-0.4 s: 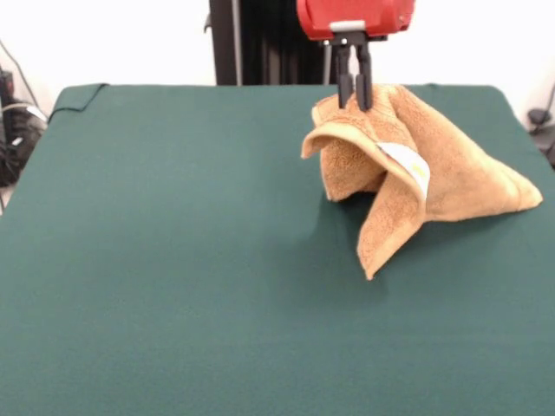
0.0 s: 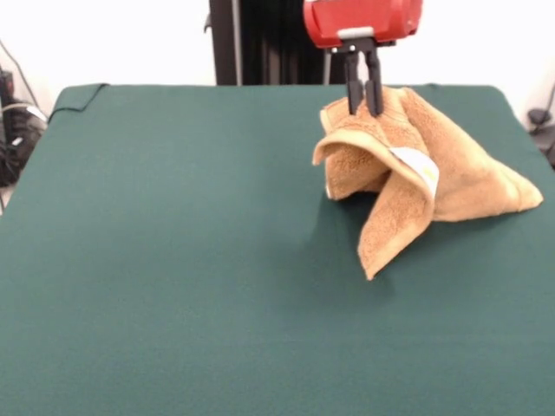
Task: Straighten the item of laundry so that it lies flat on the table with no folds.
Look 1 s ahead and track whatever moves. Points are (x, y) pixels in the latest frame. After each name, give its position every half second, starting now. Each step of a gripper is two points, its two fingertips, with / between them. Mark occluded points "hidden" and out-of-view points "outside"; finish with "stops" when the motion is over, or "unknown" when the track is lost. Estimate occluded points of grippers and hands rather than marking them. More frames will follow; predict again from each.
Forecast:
gripper: (371, 115)/(371, 115) (371, 117)/(371, 117) (348, 115)/(348, 115)

